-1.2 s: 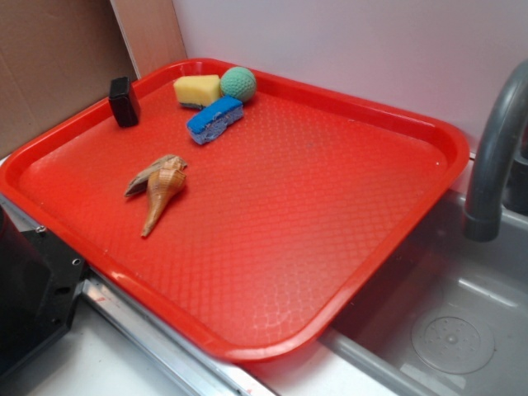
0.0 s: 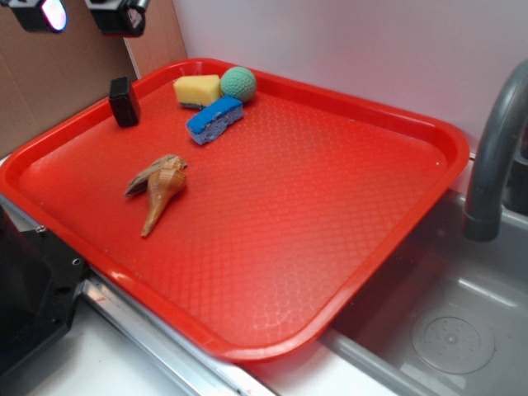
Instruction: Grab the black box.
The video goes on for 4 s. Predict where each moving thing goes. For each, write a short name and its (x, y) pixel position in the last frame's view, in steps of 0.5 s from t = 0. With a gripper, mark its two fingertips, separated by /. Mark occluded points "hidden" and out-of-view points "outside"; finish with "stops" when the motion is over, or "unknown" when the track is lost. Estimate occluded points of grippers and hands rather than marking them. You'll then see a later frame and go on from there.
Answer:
black box: (125, 101) (125, 101) (125, 101) (125, 101) (125, 101) (124, 101) (124, 86) (137, 52) (172, 35)
robot's right gripper: (61, 29)/(124, 31) (84, 33)/(142, 32) (88, 49)/(145, 46) (88, 48)/(146, 45) (95, 92)/(149, 89) (111, 111)/(161, 112) (115, 112)/(147, 113) (142, 56)/(175, 58) (175, 43)/(212, 48)

